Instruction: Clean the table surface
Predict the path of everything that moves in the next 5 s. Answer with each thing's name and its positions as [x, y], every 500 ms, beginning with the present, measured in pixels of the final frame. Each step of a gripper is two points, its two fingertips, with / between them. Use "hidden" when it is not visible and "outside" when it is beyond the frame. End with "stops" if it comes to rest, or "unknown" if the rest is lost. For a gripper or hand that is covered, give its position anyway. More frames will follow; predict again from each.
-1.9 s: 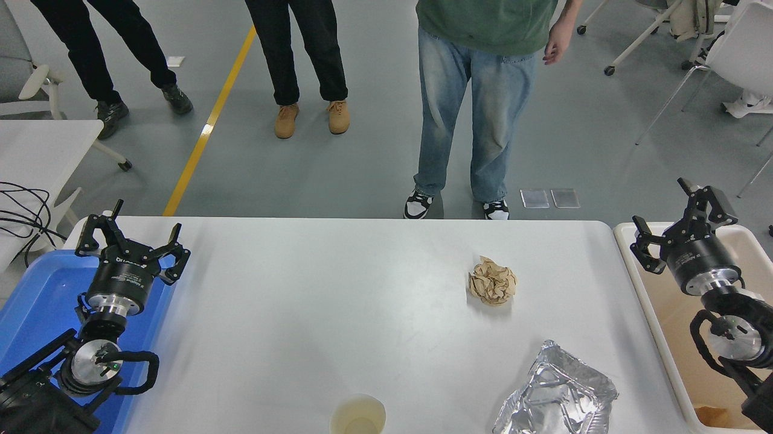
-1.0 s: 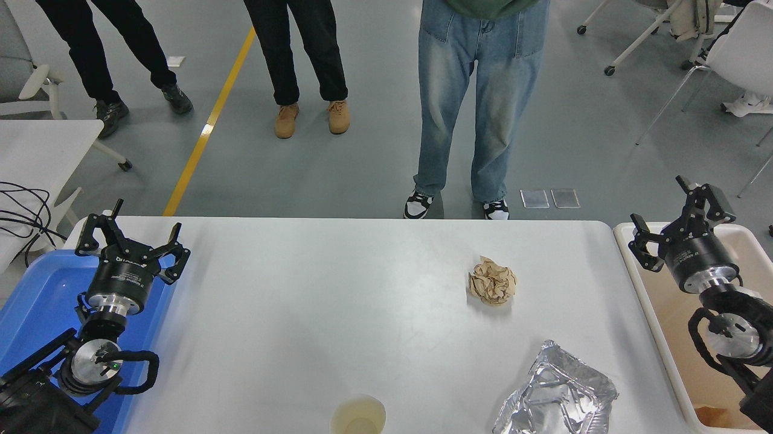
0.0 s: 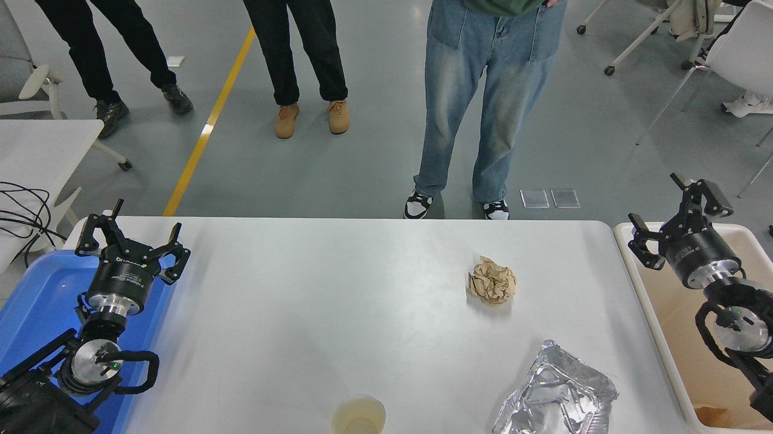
robot's right gripper: [676, 173]/[636, 209] [668, 162]/[631, 203] [624, 137]/[608, 186] [536, 155]/[546, 195] [420, 211]/[458, 223] [341, 305]/[384, 286] [353, 354]/[393, 323] [354, 363]/[394, 333] [342, 396]/[380, 362] [354, 416]/[388, 379] [363, 422]/[396, 386]

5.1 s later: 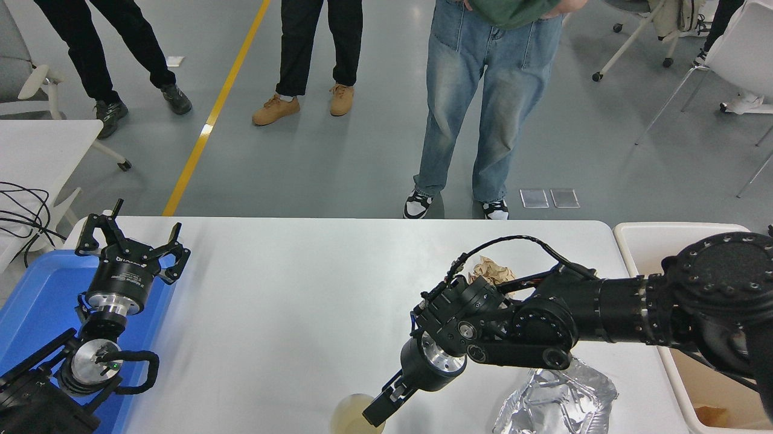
white paper cup: [359, 423] [359, 423] [365, 421] [358, 400] [344, 357] [373, 269] [440, 195] [557, 129] [671, 116] [747, 147] [771, 205]
robot's right gripper: [364, 425]/[397, 388] [361, 423]/[389, 393] [373, 409]/[373, 409] [358, 396]/[358, 396] [344, 352]/[344, 352] [364, 267]/[364, 267] [458, 160]/[458, 160] [578, 114]/[578, 114] [688, 118]/[688, 118] outside outside

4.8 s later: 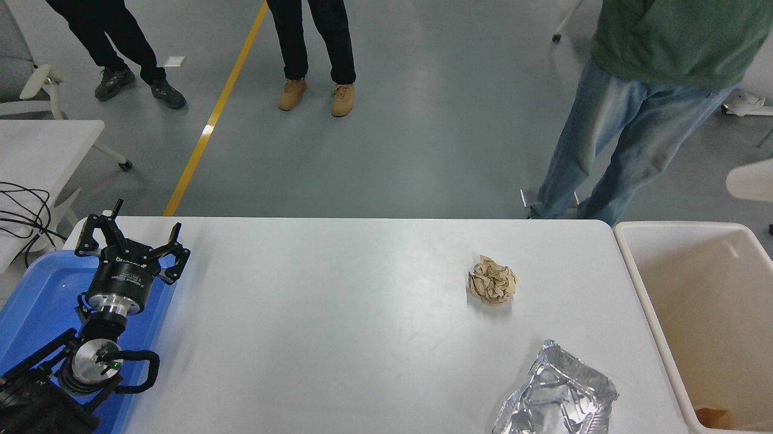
white paper cup: [772, 180] [771, 246] [769, 301] [746, 312] [727, 321] [727, 317] hidden hidden hidden hidden hidden
robot's right gripper: outside outside outside [751, 330]/[751, 330] [736, 332]/[736, 332] [735, 328]/[735, 328] [743, 301]/outside [757, 292]/outside outside/[770, 285] outside/[756, 251] [739, 185]/[688, 216]

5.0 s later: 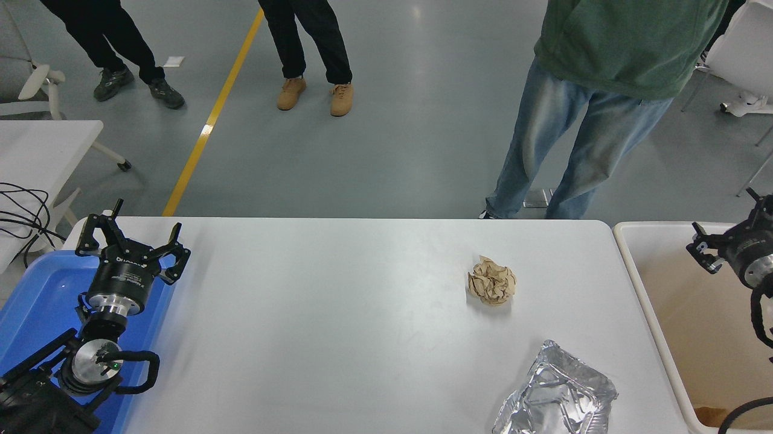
robot's right gripper: [738, 184]/[686, 215] [695, 179]/[644, 206] [671, 171]/[622, 199] [618, 146]/[578, 186] [613, 148]/[590, 196] [603, 180]/[594, 227] [582, 242]/[602, 270] [583, 293]/[616, 303] [575, 331]/[611, 322] [559, 359]/[588, 337] [560, 369]/[588, 341]

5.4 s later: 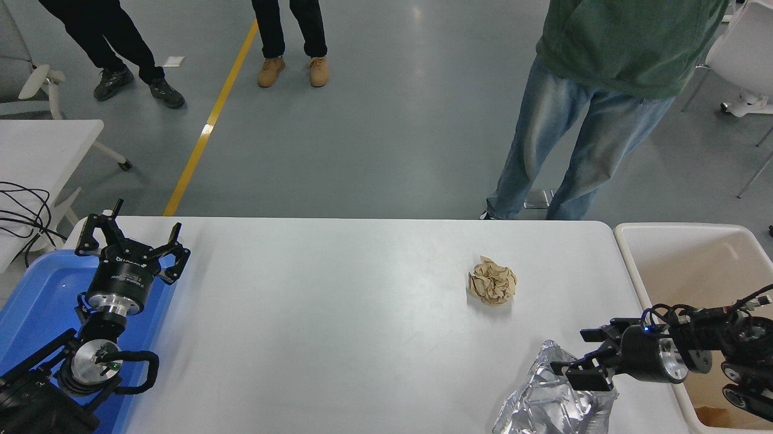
aluminum foil tray: [556, 403] [556, 403] [556, 403] [556, 403] [556, 403] [557, 402] [561, 397] [575, 385] [600, 357] [634, 296] [667, 232]
robot's right gripper: [547, 373]/[572, 342] [552, 379]/[576, 346] [563, 387]/[586, 354] [553, 386]/[574, 357] [554, 380]/[566, 362] [561, 367]/[561, 367] [568, 365]/[568, 365] [583, 361]/[583, 361] [612, 329]/[612, 329] [660, 271]/[660, 271] [694, 225]/[694, 225]

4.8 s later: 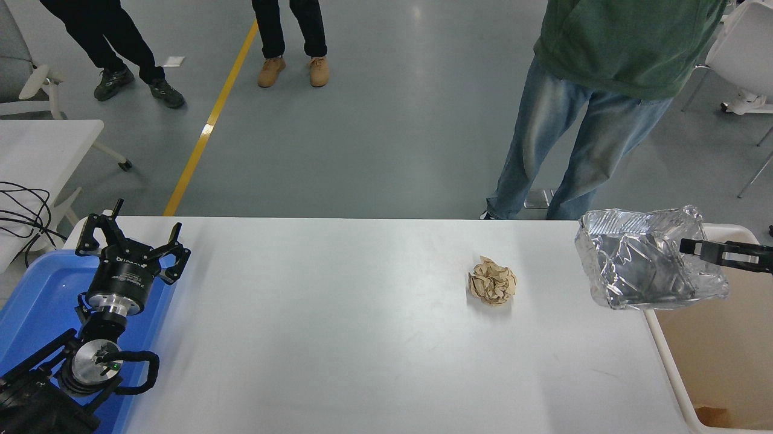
aluminum foil tray: [649, 258] [696, 189] [750, 162] hidden hidden [771, 275] [753, 289] [734, 304] [728, 307] [712, 319] [682, 342]
robot's right gripper: [678, 243]/[678, 243] [734, 195]/[734, 195] outside outside outside outside outside outside [764, 349]/[764, 349] [763, 343]/[769, 355] [765, 329]/outside

